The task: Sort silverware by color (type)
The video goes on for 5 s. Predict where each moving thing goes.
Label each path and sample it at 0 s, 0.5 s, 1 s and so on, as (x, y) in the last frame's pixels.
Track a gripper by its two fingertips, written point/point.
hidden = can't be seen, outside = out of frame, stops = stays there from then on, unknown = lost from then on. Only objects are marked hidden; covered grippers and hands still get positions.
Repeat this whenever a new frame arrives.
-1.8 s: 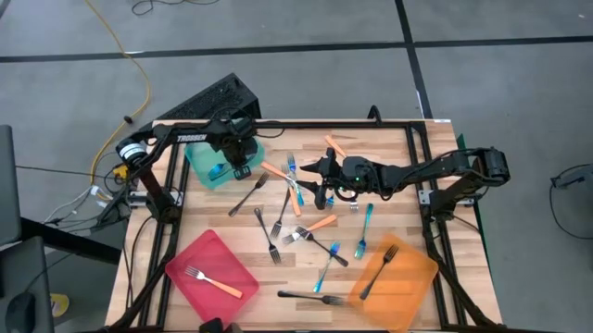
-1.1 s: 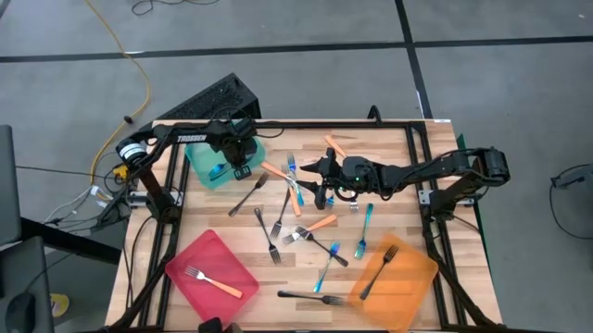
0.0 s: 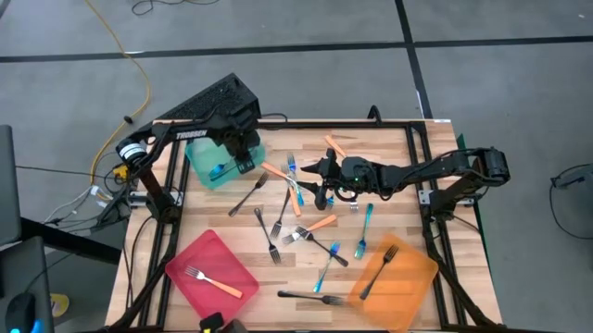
robot's left gripper: (245, 157)/(246, 160) (243, 147)/(245, 151) (252, 148)/(254, 152) (272, 169)/(272, 173) (280, 183)/(280, 188) (288, 188)/(288, 194) (303, 211)/(302, 216) (282, 186)/(283, 191) (270, 175)/(276, 184) (255, 185)/(260, 195) (246, 188)/(252, 197)
robot's right gripper: (296, 182)/(301, 169) (304, 177)/(310, 167) (312, 173)/(320, 165) (312, 182)/(318, 172) (315, 211)/(318, 198) (318, 229)/(321, 215) (318, 223)/(322, 210) (337, 219)/(341, 205) stops

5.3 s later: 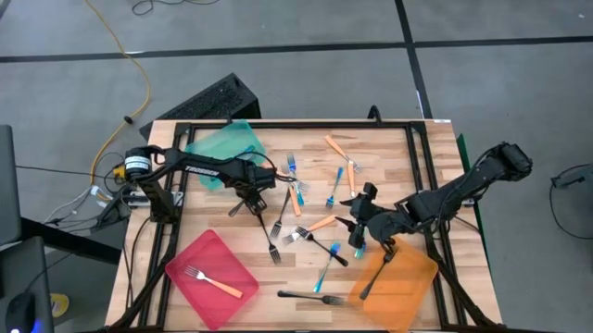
black fork: (248, 194) (247, 197) (251, 195) (266, 189) (293, 189) (328, 191) (354, 208) (380, 243) (395, 260) (394, 261) (389, 262)
robot's left gripper: (245, 192)/(250, 200) (249, 196)/(249, 196) (254, 193)/(254, 194) (265, 189)/(265, 189) (296, 186)/(296, 186) (331, 192)/(331, 192) (353, 211)/(353, 211) (385, 247)/(385, 247) (398, 270)/(398, 270) (396, 265)/(396, 265) (389, 265)/(389, 265)
robot's right gripper: (335, 217)/(340, 203) (335, 218)/(340, 204) (334, 218)/(339, 204) (341, 207)/(346, 192) (385, 165)/(391, 150) (410, 152)/(414, 139) (409, 153)/(414, 140) (402, 157)/(408, 145) stops

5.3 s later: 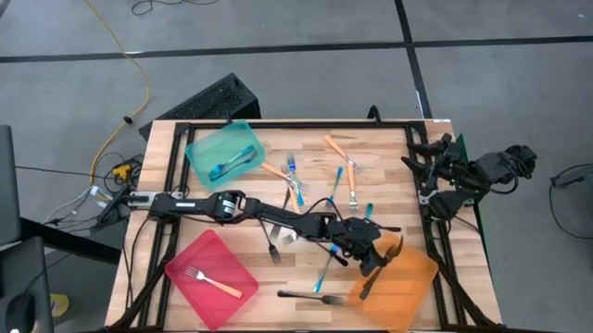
black fork: (385, 262) (384, 261) (382, 261) (384, 270) (386, 279) stops
robot's left gripper: (386, 266)/(386, 266) (384, 263)/(384, 263) (383, 263)/(383, 263) (383, 263)/(385, 265) (388, 254)/(390, 256) (392, 245)/(390, 247) (350, 194)/(350, 198) (294, 161)/(294, 164) (279, 172)/(279, 178) stops

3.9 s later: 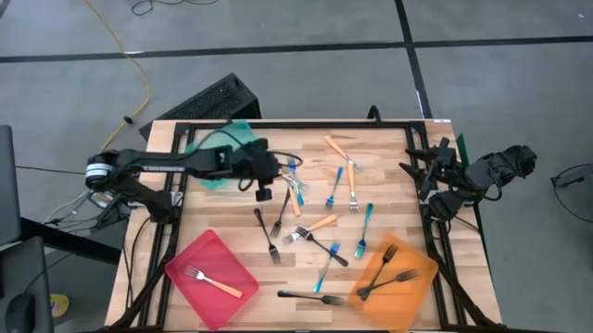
orange-handled fork: (280, 174) (280, 174) (280, 174) (280, 174) (281, 174) (281, 175) (282, 173) (284, 168) (294, 155) (304, 151) (299, 166)
iridescent blue fork: (296, 179) (296, 179) (296, 179) (296, 179) (296, 179) (296, 179) (296, 179) (298, 175) (308, 179) (316, 186) (318, 189)
robot's left gripper: (281, 168)/(282, 173) (279, 172)/(277, 182) (281, 167)/(279, 176) (277, 168)/(275, 177) (276, 174)/(274, 183) (274, 178)/(274, 180) (274, 174)/(274, 176) (271, 169)/(271, 171) (285, 153)/(285, 154) (297, 141)/(296, 143) (291, 160)/(291, 162)

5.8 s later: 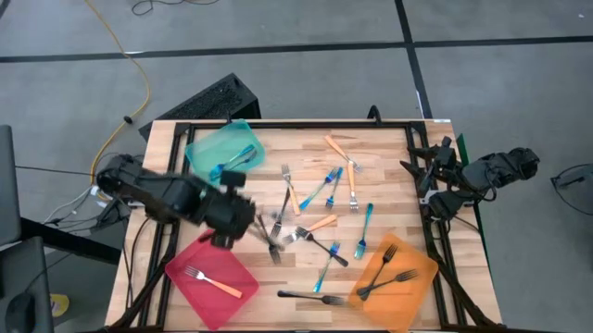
orange-handled fork: (254, 230) (239, 246) (223, 258) (212, 271) (216, 277) stops
robot's left gripper: (245, 208)/(245, 211) (227, 240)/(226, 242) (210, 255)/(210, 258) (205, 269)/(204, 271) (206, 271)/(205, 273) (213, 269)/(211, 271) (210, 268)/(209, 271) (210, 269)/(207, 274) (212, 265)/(208, 272) (210, 263)/(206, 270) (229, 238)/(227, 246)

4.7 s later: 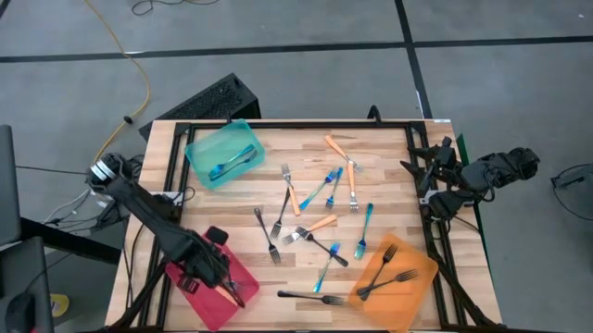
robot's left gripper: (214, 260)/(210, 268) (241, 224)/(241, 232) (267, 199)/(268, 207) (304, 196)/(306, 204) (317, 186)/(320, 193) (318, 183)/(322, 189) (322, 177)/(326, 183) (322, 183)/(325, 189) (319, 187)/(322, 192) (321, 191)/(321, 191) (323, 190)/(323, 190)

